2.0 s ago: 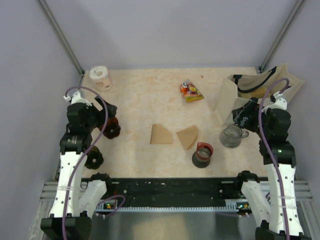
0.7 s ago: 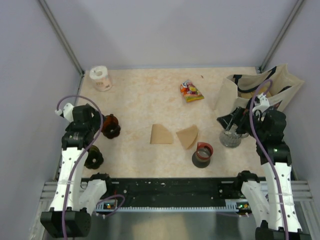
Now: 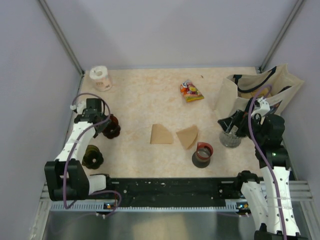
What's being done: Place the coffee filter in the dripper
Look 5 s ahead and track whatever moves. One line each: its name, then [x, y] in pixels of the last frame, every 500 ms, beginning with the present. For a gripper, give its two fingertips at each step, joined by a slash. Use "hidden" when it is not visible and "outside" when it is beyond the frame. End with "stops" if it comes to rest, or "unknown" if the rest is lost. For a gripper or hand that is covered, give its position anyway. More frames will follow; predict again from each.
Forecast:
amber coffee dripper: [111, 127] [112, 126] [115, 123] [139, 119] [163, 123] [172, 129] [172, 126] [176, 123] [204, 112] [227, 123] [235, 123]
robot's left gripper: [97, 133]/[105, 124] [100, 132]/[104, 128] [104, 125]/[104, 125] [138, 111]/[138, 111] [163, 113]/[163, 113] [168, 119]/[168, 119] [169, 117]/[169, 118] [168, 114]/[170, 119] [157, 104]/[169, 114] [151, 110]/[165, 117] [152, 112]/[166, 118]
robot's right gripper: [219, 120]/[233, 122] [219, 121]/[234, 122] [219, 122]/[233, 123] [211, 121]/[220, 114] [198, 138]/[201, 119] [185, 137]/[190, 119] [181, 135]/[185, 120] [181, 129]/[182, 127] [207, 119]/[209, 119] [231, 129]/[233, 129] [239, 131]/[241, 131]

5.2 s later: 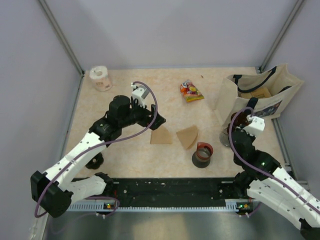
robot's right gripper: [237, 131]/[239, 131] [234, 131]/[236, 131] [229, 132]/[236, 134] [232, 132]/[236, 133] [233, 132]/[236, 133] [233, 131]/[236, 132] [234, 133]/[238, 134] [235, 133]/[239, 135] [237, 131]/[240, 132] [236, 132]/[239, 133] [231, 131]/[242, 135]

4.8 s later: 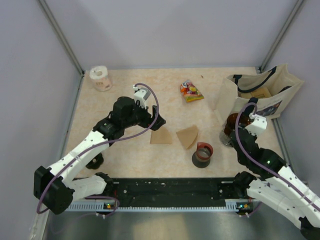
brown paper coffee filter: [188, 136] [188, 136] [188, 136] [188, 136] [188, 136] [188, 136] [188, 137] [187, 137] [187, 135] [186, 130] [175, 140]
robot's left gripper: [151, 116]/[165, 121] [151, 116]/[165, 121] [149, 116]/[164, 120] [141, 127]/[157, 128] [135, 138]/[150, 136] [135, 138]/[151, 136] [135, 138]/[151, 136] [136, 138]/[151, 136] [136, 138]/[151, 136] [144, 138]/[158, 138] [146, 129]/[159, 130]
robot's right gripper: [234, 132]/[239, 134] [228, 126]/[248, 133] [234, 116]/[251, 121] [188, 112]/[207, 108] [181, 124]/[198, 124] [187, 130]/[203, 133] [188, 134]/[198, 136] [193, 136]/[195, 137] [193, 134]/[194, 134] [181, 130]/[181, 130] [179, 141]/[179, 141]

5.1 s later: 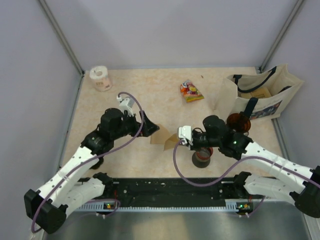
brown paper coffee filter: [174, 142] [166, 143] [166, 139] [164, 138] [161, 133] [155, 121] [156, 112] [156, 113] [158, 116] [160, 117] [163, 119]
robot's left gripper: [146, 127]/[159, 127] [153, 132]/[166, 132] [157, 139]/[168, 139] [162, 139]/[163, 139] [158, 131]/[158, 131] [148, 117]/[148, 117] [150, 107]/[150, 107] [149, 106]/[149, 106] [148, 109]/[148, 109] [152, 109]/[152, 109] [154, 111]/[154, 111]
robot's right gripper: [179, 144]/[179, 144] [170, 144]/[170, 144] [170, 145]/[170, 145] [170, 146]/[170, 146] [174, 152]/[174, 150] [169, 122]/[186, 110] [159, 108]/[176, 108] [159, 114]/[168, 114] [164, 117]/[166, 117] [165, 118]/[170, 118] [166, 117]/[171, 117]

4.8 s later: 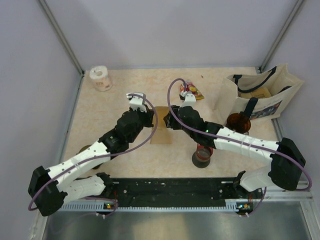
brown paper coffee filter: [162, 117] [166, 124] [212, 114] [233, 119] [238, 121] stops
robot's left gripper: [153, 110]/[153, 110] [149, 111]/[159, 112] [146, 107]/[162, 112] [147, 110]/[163, 114] stops
robot's right gripper: [165, 118]/[171, 117] [172, 119]/[172, 119] [218, 110]/[218, 110] [246, 119]/[246, 119] [246, 126]/[248, 127] [249, 114]/[257, 118] [240, 117]/[242, 118] [237, 123]/[238, 124] [235, 124]/[236, 124] stops

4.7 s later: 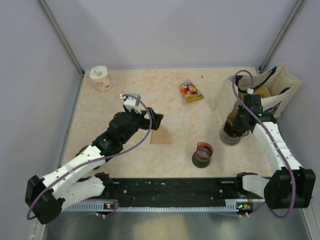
robot's left gripper: [146, 112]/[162, 114] [146, 112]/[162, 115] [145, 112]/[162, 115] [145, 112]/[162, 115] [145, 112]/[162, 115] [145, 112]/[162, 115] [145, 112]/[162, 115] [146, 113]/[162, 116] [138, 121]/[155, 120] [121, 137]/[138, 132] [88, 146]/[101, 131]
robot's right gripper: [235, 125]/[235, 125] [235, 125]/[235, 125] [233, 124]/[236, 125] [233, 124]/[236, 125] [234, 123]/[235, 123] [234, 121]/[236, 122] [235, 120]/[237, 121] [232, 107]/[235, 108] [184, 113]/[190, 111] [167, 125]/[182, 120] [166, 130]/[180, 125]

